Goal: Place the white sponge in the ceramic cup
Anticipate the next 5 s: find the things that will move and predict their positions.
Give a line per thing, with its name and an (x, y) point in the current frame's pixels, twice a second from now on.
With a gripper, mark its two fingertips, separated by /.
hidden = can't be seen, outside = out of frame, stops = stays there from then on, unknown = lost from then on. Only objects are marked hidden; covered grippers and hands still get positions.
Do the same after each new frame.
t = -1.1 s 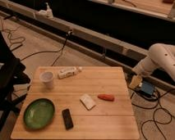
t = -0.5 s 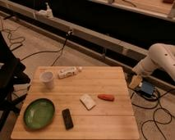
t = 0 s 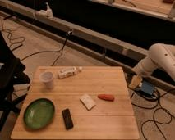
robot's right gripper: (131, 88)/(134, 72) (131, 87)/(134, 72) (131, 87)/(134, 72) (124, 86)/(126, 71) (108, 93)/(109, 77) (102, 99)/(103, 81) (97, 99)/(98, 83) (89, 104)/(89, 87) (86, 106)/(86, 89) (86, 108)/(87, 93) (86, 105)/(87, 97)

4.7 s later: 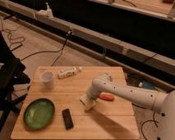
white sponge: (88, 102) (85, 98) (80, 92) (64, 78) (57, 72) (50, 69) (39, 67) (31, 68) (35, 67) (38, 68) (41, 69)
robot's right gripper: (86, 108)/(87, 95) (86, 101)/(86, 97) (81, 94)/(81, 93) (65, 78)/(65, 77) (56, 70)/(56, 69) (55, 69)/(55, 68) (39, 66)/(39, 65) (33, 66)/(33, 65) (36, 66)/(36, 65) (39, 68)/(40, 64) (39, 75)/(45, 61)

